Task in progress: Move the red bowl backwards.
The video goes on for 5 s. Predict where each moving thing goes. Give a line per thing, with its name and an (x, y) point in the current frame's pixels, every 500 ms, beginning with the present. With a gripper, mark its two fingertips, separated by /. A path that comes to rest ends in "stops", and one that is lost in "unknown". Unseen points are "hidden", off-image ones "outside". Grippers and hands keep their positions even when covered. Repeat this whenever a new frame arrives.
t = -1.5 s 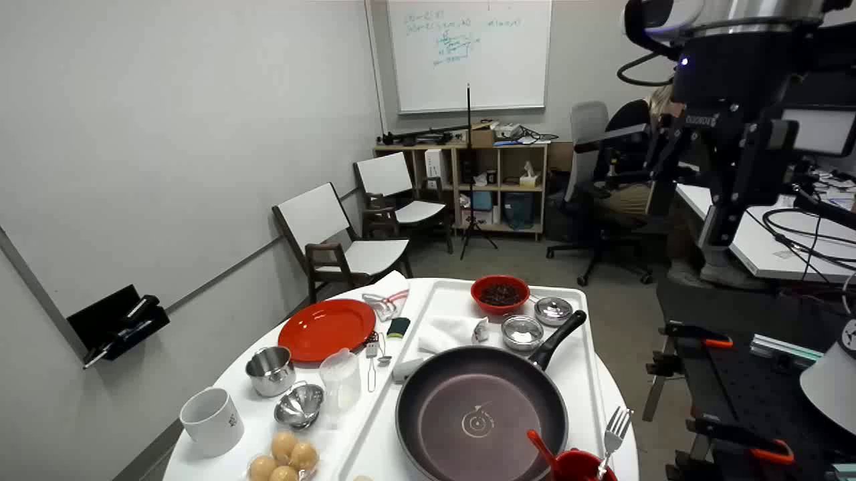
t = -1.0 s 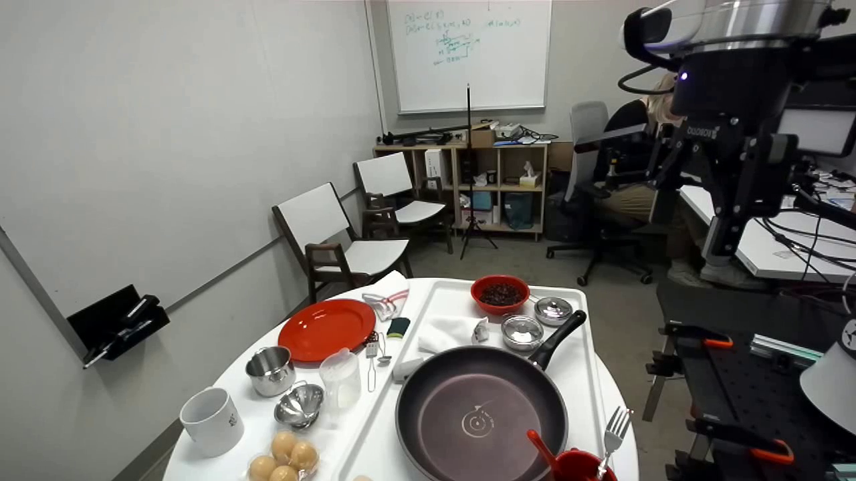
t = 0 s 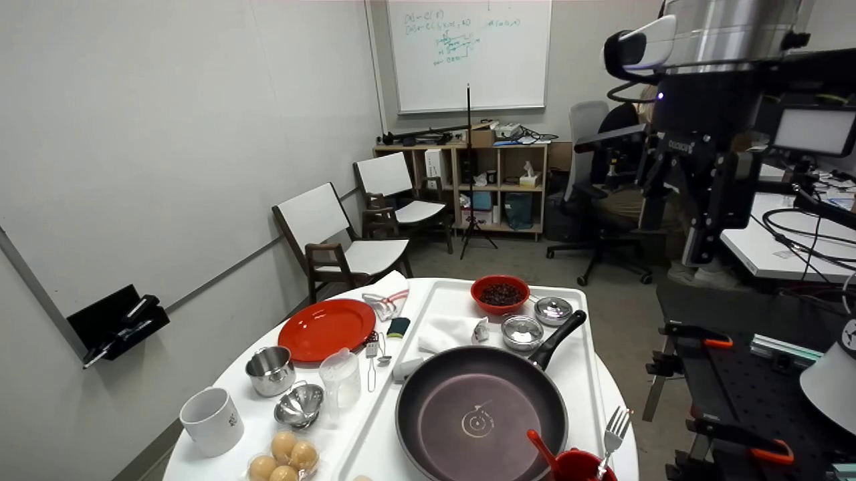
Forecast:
gripper: (650, 233)/(692, 267) (628, 242)/(657, 276) (604, 215)/(608, 240) (606, 212)/(597, 230) (609, 226)/(605, 243) (599, 225)/(602, 242) (583, 220)/(590, 236) (568, 238)/(575, 255) (562, 250)/(568, 267) stops

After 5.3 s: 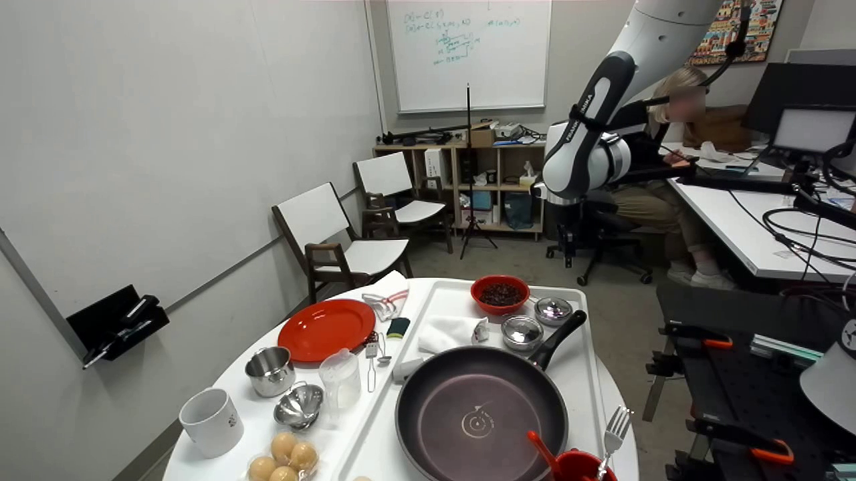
gripper: (562, 251)/(568, 268) (562, 258)/(568, 275) (550, 264)/(556, 282) (541, 273)/(548, 291) (535, 277)/(542, 294) (533, 279)/(541, 297) (527, 274)/(535, 292) stops

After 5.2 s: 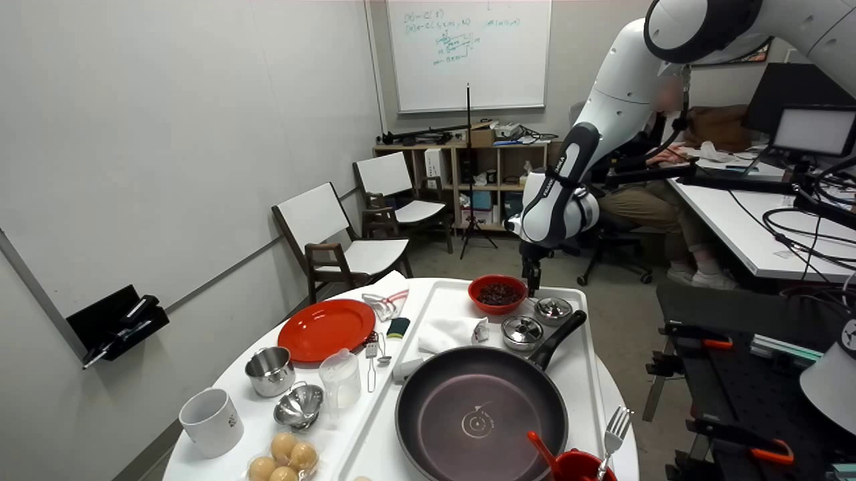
gripper: (526, 277)/(530, 296) (523, 276)/(527, 294) (522, 276)/(526, 295) (519, 277)/(524, 296) (516, 278)/(520, 297) (513, 279)/(518, 297) (507, 278)/(512, 297) (503, 282)/(507, 301) (499, 285)/(503, 304) (493, 288)/(497, 307) (486, 289)/(491, 308)

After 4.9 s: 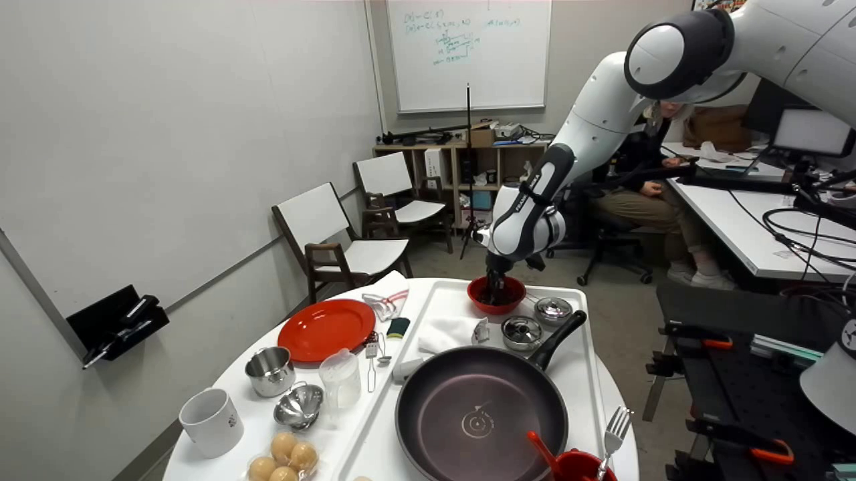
red bowl with dark beans: (496, 295) (495, 295) (489, 295) (484, 294) (476, 294) (468, 294) (460, 294) (456, 293) (452, 291) stops
gripper: (489, 289)/(493, 308) (479, 288)/(483, 307) (473, 288)/(477, 307) (467, 287)/(471, 306) (460, 286)/(463, 305) (451, 288)/(455, 308) (444, 287)/(447, 307) (440, 283)/(442, 303) (437, 284)/(440, 304) stops

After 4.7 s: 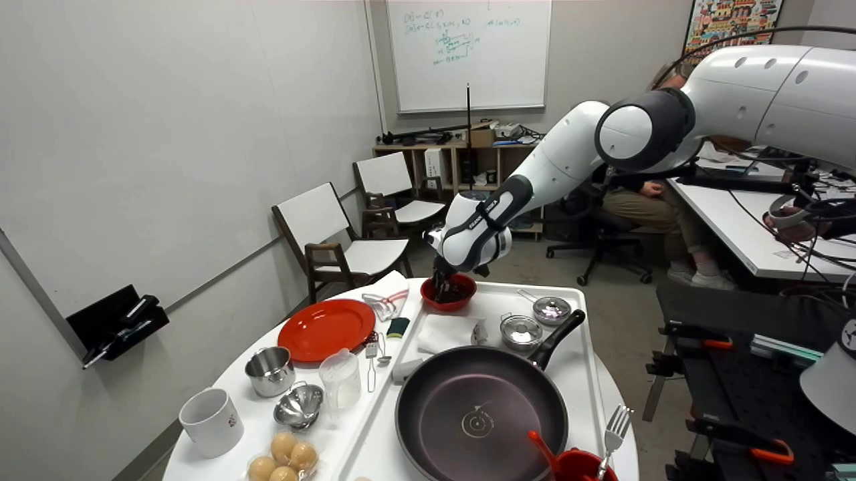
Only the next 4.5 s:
gripper: (434, 286)/(437, 306) (434, 286)/(437, 306) (436, 284)/(439, 305) (437, 271)/(440, 292) (438, 265)/(440, 285) (444, 261)/(446, 281) (452, 257)/(454, 275) (458, 242)/(460, 260) (468, 238)/(473, 256) (489, 255)/(501, 274)

